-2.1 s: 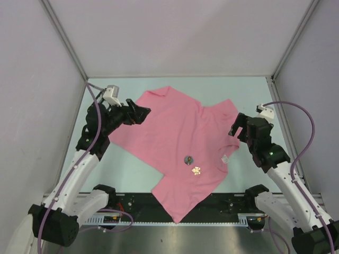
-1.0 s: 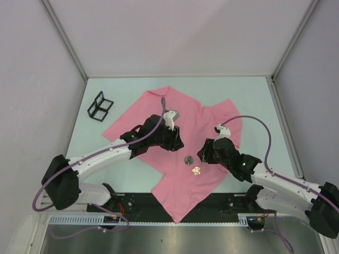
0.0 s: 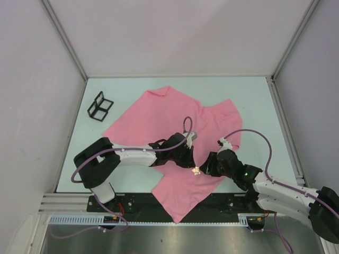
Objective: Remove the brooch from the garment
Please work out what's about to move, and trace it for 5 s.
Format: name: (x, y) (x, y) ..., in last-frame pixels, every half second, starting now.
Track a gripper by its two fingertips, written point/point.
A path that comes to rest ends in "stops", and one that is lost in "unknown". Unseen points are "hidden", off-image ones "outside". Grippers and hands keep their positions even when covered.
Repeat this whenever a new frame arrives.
robot's left gripper: (195, 166)/(195, 166) (193, 169)/(193, 169) (194, 169)/(194, 169) (187, 164)/(193, 168) (190, 166)/(194, 171) (191, 164)/(196, 171) (193, 164)/(200, 173) (197, 169)/(198, 171) (198, 168)/(198, 168) stops
robot's right gripper: (200, 168)/(205, 169) (199, 168)/(203, 168) (198, 169)/(200, 169) (198, 169)/(198, 169) (200, 168)/(200, 168) (201, 169)/(201, 169) (201, 169)/(201, 169) (202, 169)/(202, 169) (203, 167)/(206, 169) (205, 170)/(206, 170) (202, 167)/(202, 167)

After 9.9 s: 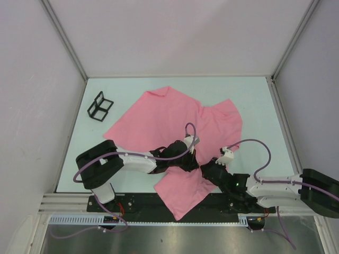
gold flower brooch: hidden (199, 169) (199, 169) (199, 169) (199, 169) (199, 169) (198, 169) (194, 167) (191, 165) (189, 158) (186, 146)
robot's left gripper: (199, 167)/(199, 167) (192, 172)/(196, 175) (191, 169)/(192, 170) (188, 174)/(188, 174) (188, 175)/(188, 175) (188, 177)/(188, 177) (188, 177)/(188, 177) (188, 178)/(188, 178) (184, 179)/(186, 180) (172, 148)/(177, 153) (173, 147)/(177, 144)
robot's right gripper: (202, 166)/(202, 166) (210, 166)/(211, 166) (204, 168)/(209, 169) (201, 170)/(204, 171) (203, 170)/(206, 171) (202, 169)/(204, 170) (201, 170)/(201, 170) (197, 166)/(197, 166) (194, 164)/(194, 164) (192, 158)/(192, 158) (191, 143)/(191, 143)

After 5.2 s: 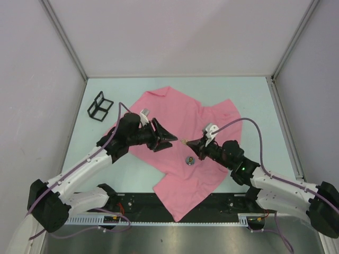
gold flower brooch: (184, 142) (178, 137) (176, 137) (175, 139) (175, 138) (175, 130) (177, 133) (178, 135) (178, 136) stops
robot's left gripper: (172, 144)/(176, 138) (174, 142)/(176, 138) (173, 141)/(177, 134) (174, 138)/(176, 134) (174, 137)/(174, 137) (172, 131)/(172, 131) (172, 134)/(172, 134) (175, 137)/(175, 137) stops
robot's right gripper: (188, 142)/(188, 142) (179, 137)/(179, 137) (178, 137)/(178, 137) (176, 140)/(176, 140) (176, 141)/(177, 139) (180, 143)/(191, 134) (186, 132)/(193, 129) (177, 131)/(180, 127) (174, 132)/(176, 128) (175, 134)/(178, 129) (185, 130)/(188, 126)

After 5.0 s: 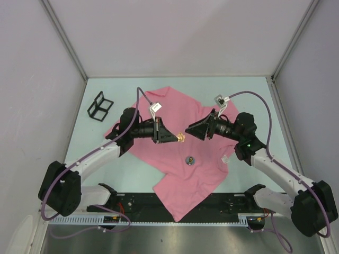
gold flower brooch: (181, 138) (181, 142) (181, 143) (181, 143) (181, 143) (181, 144) stops
robot's left gripper: (178, 139)/(178, 139) (178, 143)/(178, 143) (178, 143)/(178, 143) (179, 144)/(179, 144) (179, 144)/(179, 144) (179, 145)/(179, 145) stops
robot's right gripper: (185, 130)/(188, 126) (188, 137)/(189, 133) (181, 143)/(182, 140) (180, 142)/(181, 140) (180, 142)/(180, 141) (177, 144)/(177, 142) (178, 138)/(180, 133) (182, 142)/(183, 139) (181, 143)/(182, 140) (181, 143)/(181, 141) (181, 144)/(181, 143)

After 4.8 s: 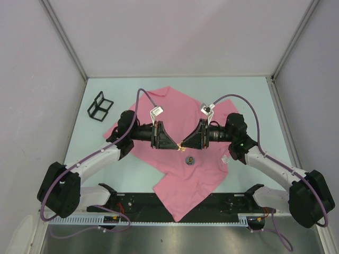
gold flower brooch: (182, 147) (182, 146) (181, 146) (180, 140) (164, 126) (141, 117) hidden hidden hidden hidden hidden
robot's left gripper: (179, 147)/(179, 147) (179, 146)/(179, 146) (179, 146)/(179, 146) (179, 147)/(179, 147) (161, 125)/(161, 125) (132, 112)/(132, 112) (116, 104)/(116, 104) (107, 97)/(107, 97) (105, 98)/(105, 98) (104, 101)/(104, 101) (104, 102)/(104, 102)
robot's right gripper: (181, 144)/(181, 142) (180, 144)/(180, 143) (177, 144)/(179, 140) (189, 131)/(194, 127) (196, 132)/(204, 129) (198, 133)/(207, 130) (199, 133)/(207, 131) (201, 132)/(209, 130) stops

